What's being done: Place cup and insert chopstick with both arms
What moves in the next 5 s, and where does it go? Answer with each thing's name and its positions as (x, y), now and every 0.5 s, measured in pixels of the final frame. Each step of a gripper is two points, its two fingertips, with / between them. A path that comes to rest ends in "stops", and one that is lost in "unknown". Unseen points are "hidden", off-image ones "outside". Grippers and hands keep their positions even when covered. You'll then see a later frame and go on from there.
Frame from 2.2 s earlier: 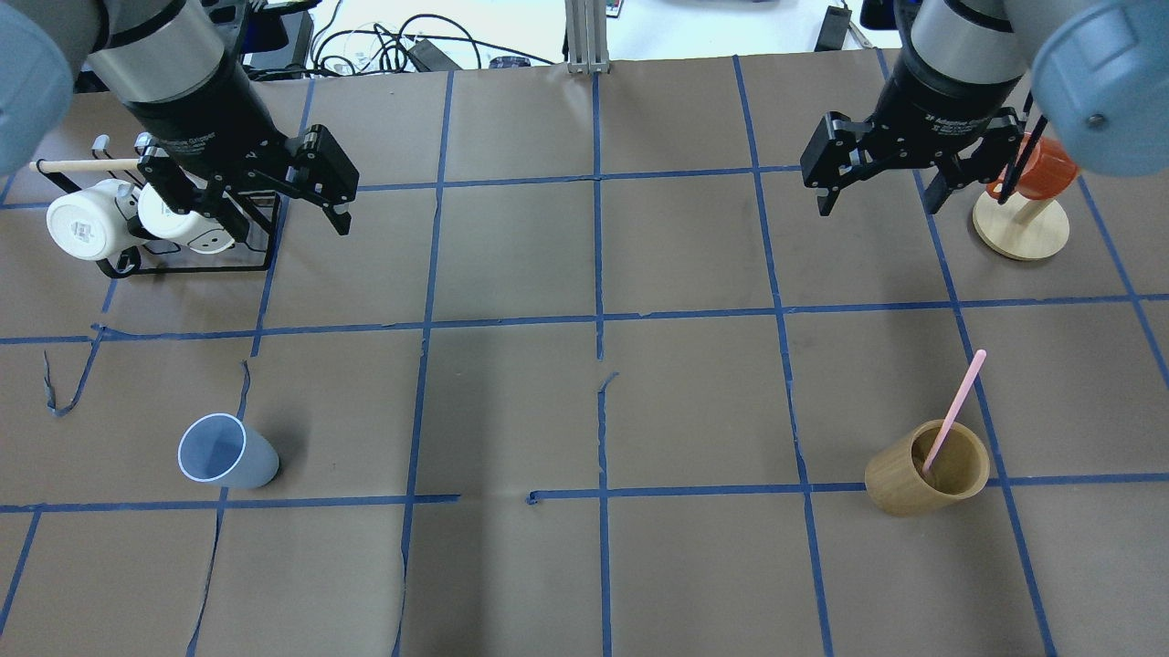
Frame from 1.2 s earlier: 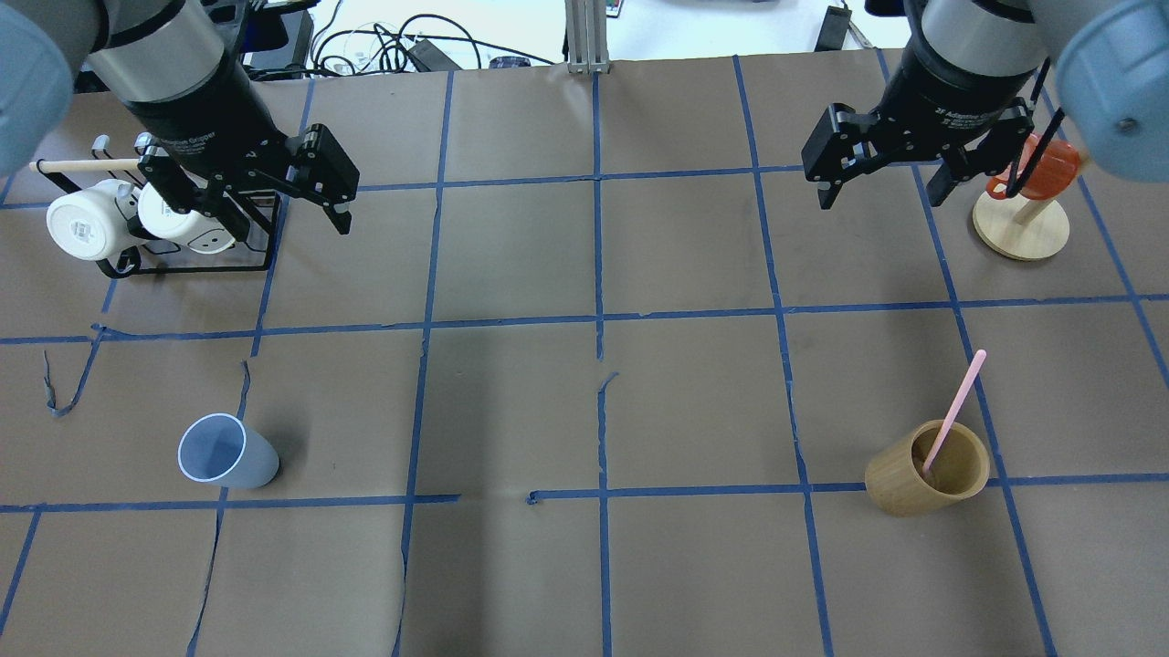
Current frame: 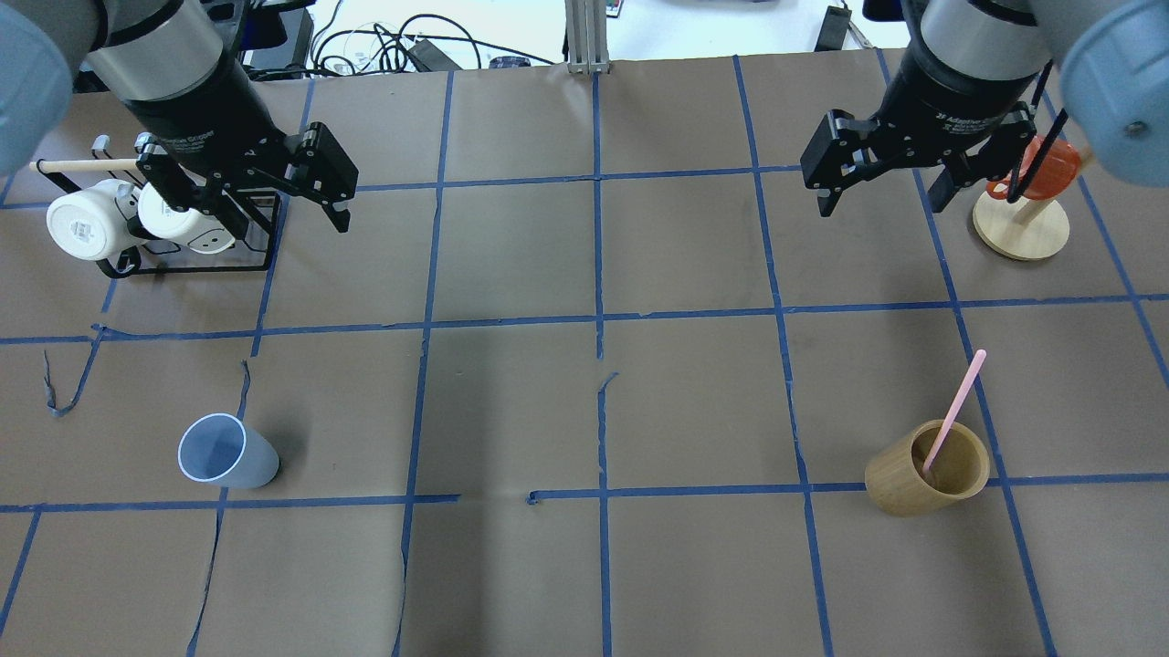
robot's left gripper: (249, 233)/(342, 225) (249, 233)/(343, 226) (250, 233)/(343, 226) (235, 238)/(325, 233) (219, 287)/(293, 292) (230, 348)/(299, 359) (218, 358)/(286, 370) (226, 383)/(279, 390) (253, 395)/(263, 396) (255, 391)/(255, 391) (238, 388)/(238, 388)
robot's right gripper: (819, 212)/(919, 210) (814, 220)/(913, 219) (812, 235)/(909, 235) (819, 241)/(916, 241) (879, 269)/(977, 272) (924, 329)/(1017, 344) (927, 353)/(1003, 367) (947, 366)/(974, 372) (948, 370)/(972, 375) (957, 368)/(966, 370) (969, 352)/(978, 354)

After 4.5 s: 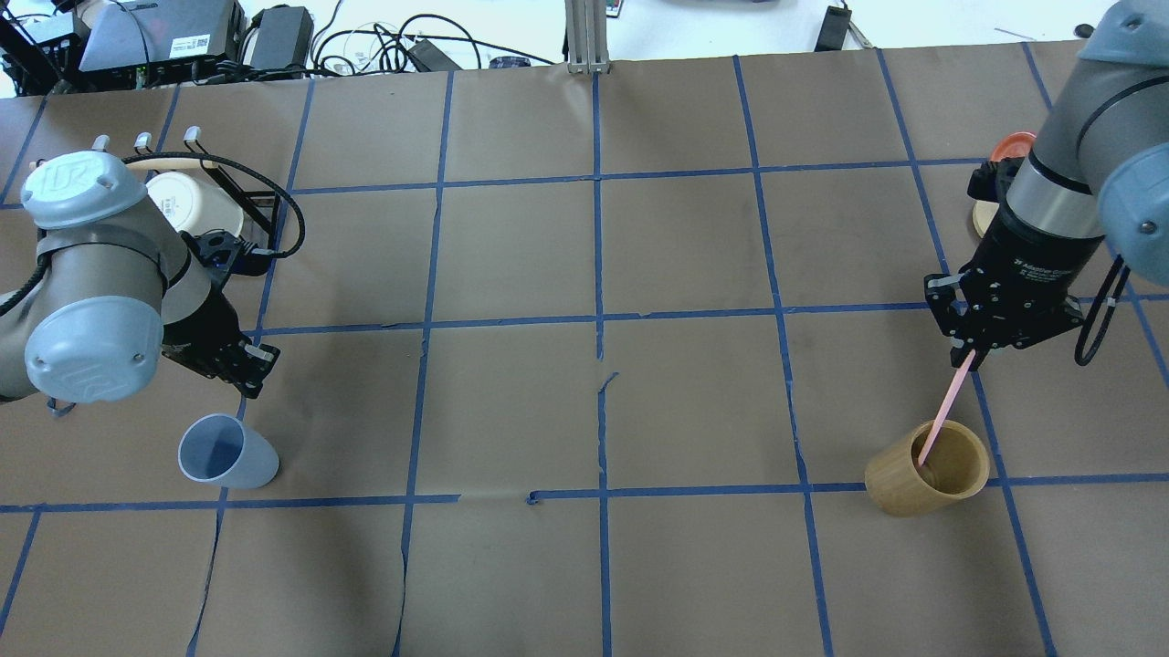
light blue cup: (228, 451) (228, 451) (228, 451) (228, 451) (228, 451) (229, 449) (231, 427) (234, 405) (326, 352) (432, 300) (515, 268)
pink chopstick: (941, 418) (946, 406) (968, 362) (973, 294) (922, 259) (778, 216) (746, 219) (713, 222) (714, 222) (722, 217) (726, 218)
robot's left gripper: (255, 391)/(255, 391) (238, 388)/(239, 388) (227, 401)/(246, 401) (199, 420)/(277, 417) (216, 454)/(292, 451) (239, 470)/(283, 467) (252, 456)/(256, 456) (253, 410)/(257, 410) (348, 350)/(352, 350) (462, 286)/(466, 285) (544, 256)/(548, 255)
robot's right gripper: (957, 368)/(966, 370) (968, 353)/(977, 355) (1000, 306)/(1010, 308) (1001, 222)/(1011, 224) (905, 171)/(914, 173) (774, 172)/(783, 174) (742, 174)/(751, 176) (716, 181)/(726, 182) (718, 181)/(728, 182) (728, 177)/(737, 178) (733, 176)/(742, 177)

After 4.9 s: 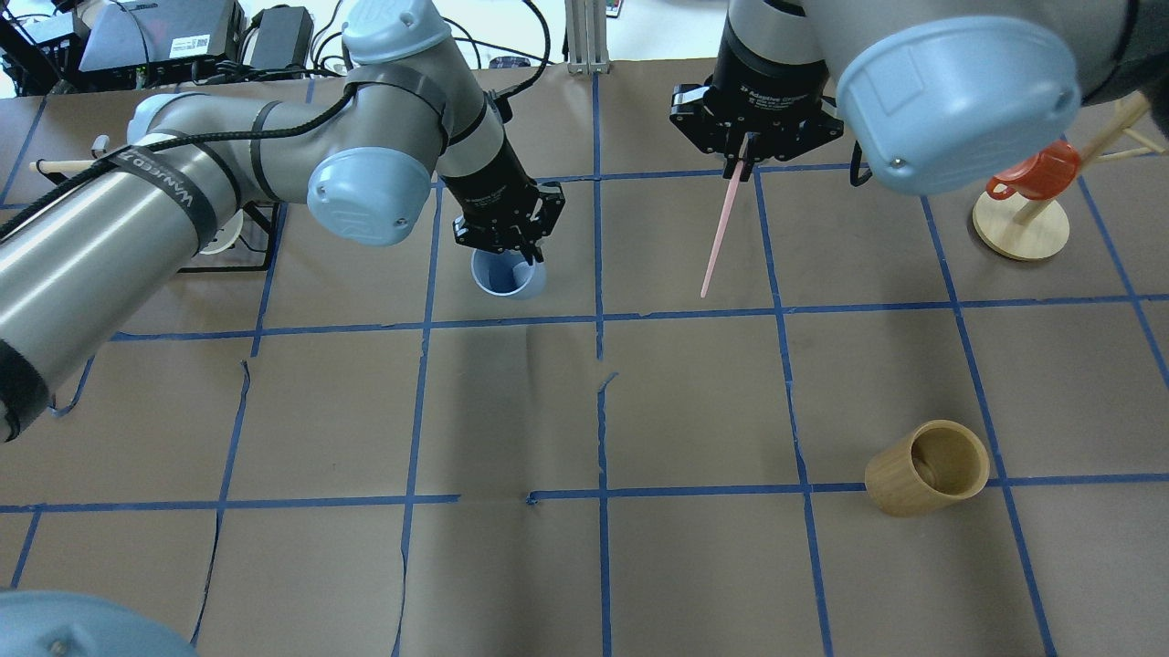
light blue cup: (508, 268) (543, 265) (560, 269) (570, 269) (579, 267) stops
pink chopstick: (725, 217) (728, 221) (735, 222) (733, 221) (729, 219) (712, 212) (673, 200) (633, 187) (613, 199) (595, 212) (590, 210)
robot's left gripper: (533, 258)/(537, 256) (573, 255)/(576, 254) (584, 261)/(588, 260) (581, 264)/(598, 258) (554, 258)/(618, 234) (505, 256)/(575, 239) (419, 256)/(495, 247) (296, 278)/(378, 279) (254, 286)/(343, 285) (246, 275)/(339, 266) (250, 273)/(342, 264)
robot's right gripper: (731, 176)/(740, 177) (735, 180)/(744, 181) (740, 181)/(749, 182) (743, 182)/(752, 183) (738, 180)/(748, 181) (727, 168)/(736, 169) (691, 133)/(700, 134) (646, 140)/(654, 142) (619, 189)/(628, 191) (607, 177)/(615, 178) (602, 178)/(610, 180)

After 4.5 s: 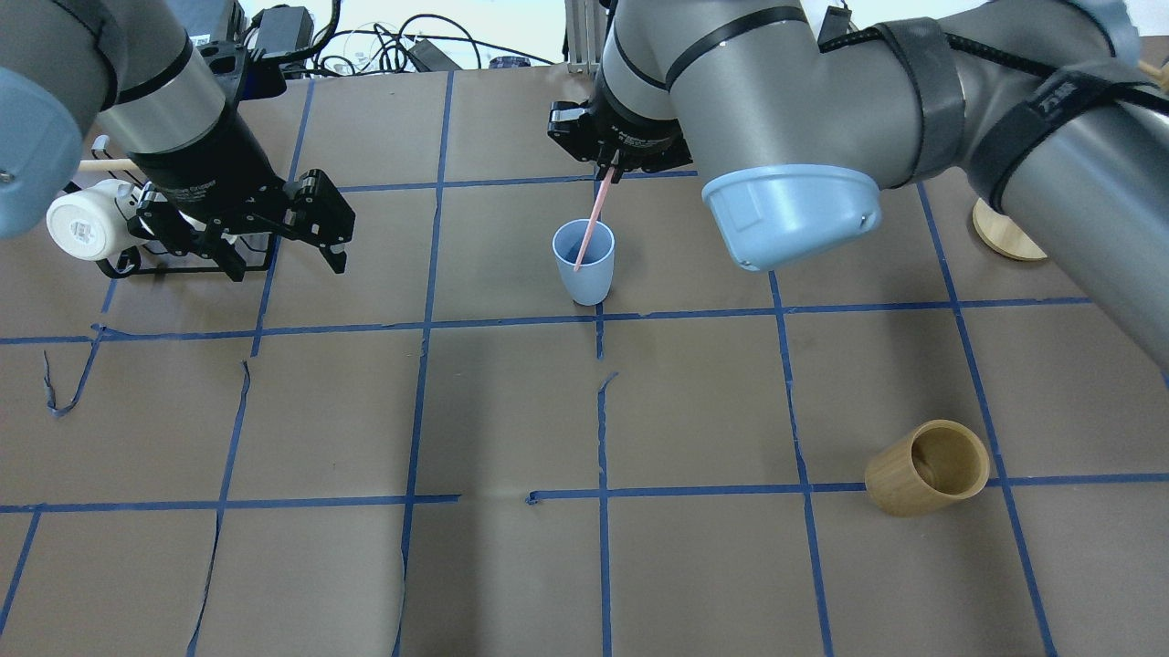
pink chopstick: (595, 212) (590, 210) (585, 209) (584, 197) (597, 188) (611, 191) (621, 191) (599, 272) (608, 265) stops
robot's left gripper: (246, 275)/(339, 267) (250, 273)/(342, 264) (256, 277)/(348, 266) (266, 281)/(356, 266) (266, 282)/(356, 271) (266, 283)/(356, 273) (265, 285)/(355, 274) (267, 302)/(357, 292) stops
robot's right gripper: (607, 177)/(615, 179) (602, 177)/(611, 179) (584, 195)/(592, 198) (597, 159)/(605, 162) (603, 139)/(611, 142) (625, 158)/(633, 161) (631, 163)/(644, 169) (607, 139)/(677, 167) (640, 183)/(728, 195) (752, 229)/(845, 222) (829, 258)/(927, 248)

